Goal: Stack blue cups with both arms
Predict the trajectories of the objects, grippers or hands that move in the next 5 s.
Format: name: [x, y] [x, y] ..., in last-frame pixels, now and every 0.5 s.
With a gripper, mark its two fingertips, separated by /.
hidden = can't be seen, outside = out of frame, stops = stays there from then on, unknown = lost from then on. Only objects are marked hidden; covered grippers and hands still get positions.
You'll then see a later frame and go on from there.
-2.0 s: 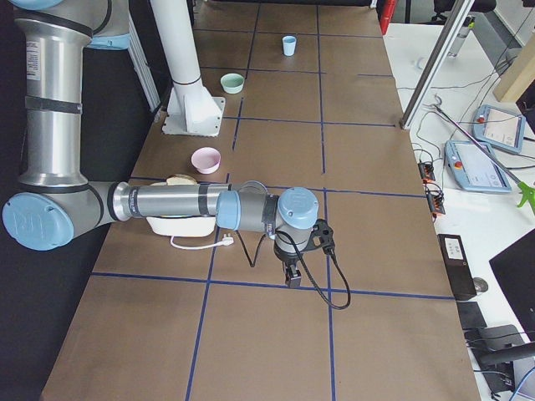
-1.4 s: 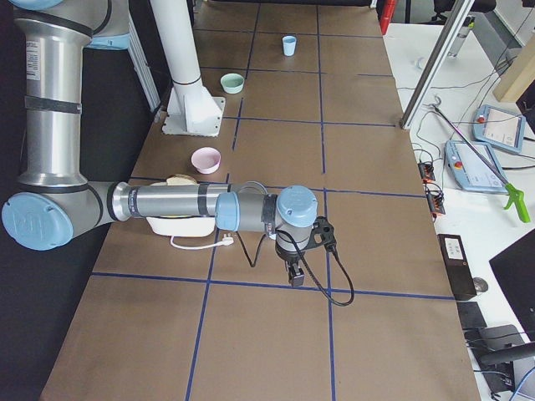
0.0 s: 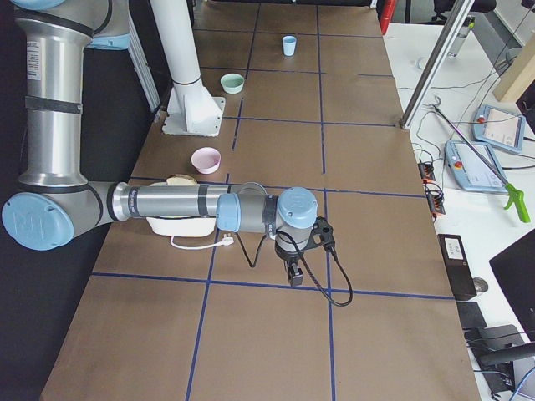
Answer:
light blue cup: [289, 46] [289, 46] [289, 46] [289, 46] [290, 48] [295, 73] [297, 94] [295, 110] stops
robot's left gripper: [294, 1]/[292, 7] [290, 21]/[289, 27] [288, 31]/[287, 37] [289, 38]/[287, 45] [290, 45]/[289, 46] [300, 64]/[300, 64] [294, 98]/[294, 98] [292, 111]/[292, 112] [292, 111]/[292, 112] [292, 110]/[292, 111] [291, 98]/[292, 104]
robot's right gripper: [282, 251]/[291, 280] [282, 249]/[292, 277] [283, 249]/[293, 276] [283, 249]/[294, 276] [283, 248]/[293, 276] [283, 248]/[293, 276] [283, 249]/[293, 276] [283, 248]/[293, 276] [283, 247]/[293, 275] [282, 247]/[292, 274] [283, 236]/[290, 263]

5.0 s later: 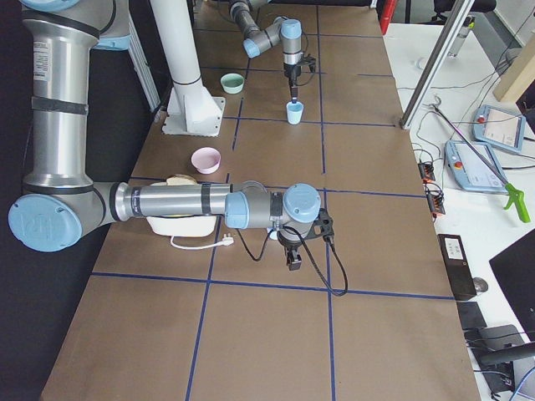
light blue cup: [276, 230] [276, 230] [276, 230] [276, 230] [277, 225] [288, 177] [293, 143] [298, 109] [300, 91] [298, 94] [296, 97]
robot's left gripper: [291, 97]/[293, 104] [294, 77]/[296, 85] [295, 70]/[297, 78] [296, 69]/[299, 77] [301, 65]/[304, 73] [306, 55]/[310, 61] [309, 46]/[311, 52] stops
robot's right gripper: [283, 235]/[290, 262] [280, 222]/[282, 247] [275, 223]/[275, 246] [274, 226]/[274, 249] [275, 229]/[275, 237] [288, 185]/[288, 186] [300, 117]/[300, 117] [301, 95]/[300, 96] [297, 98]/[296, 98] [293, 101]/[293, 101] [293, 102]/[293, 102]

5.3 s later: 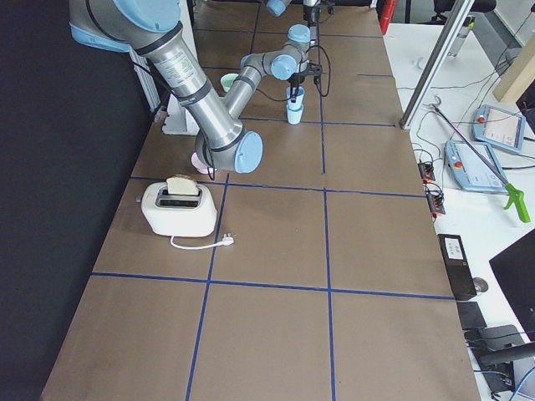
light blue cup: [295, 99] [295, 109] stops
robot's left gripper: [309, 45]/[310, 50] [309, 45]/[310, 50] [307, 36]/[305, 42] [314, 5]/[309, 13] outside outside stops
robot's right gripper: [294, 102]/[294, 103] [295, 99]/[294, 106] [302, 105]/[300, 122] [307, 153]/[310, 173] [307, 213]/[313, 238] [301, 246]/[308, 274] [299, 252]/[306, 280] stops

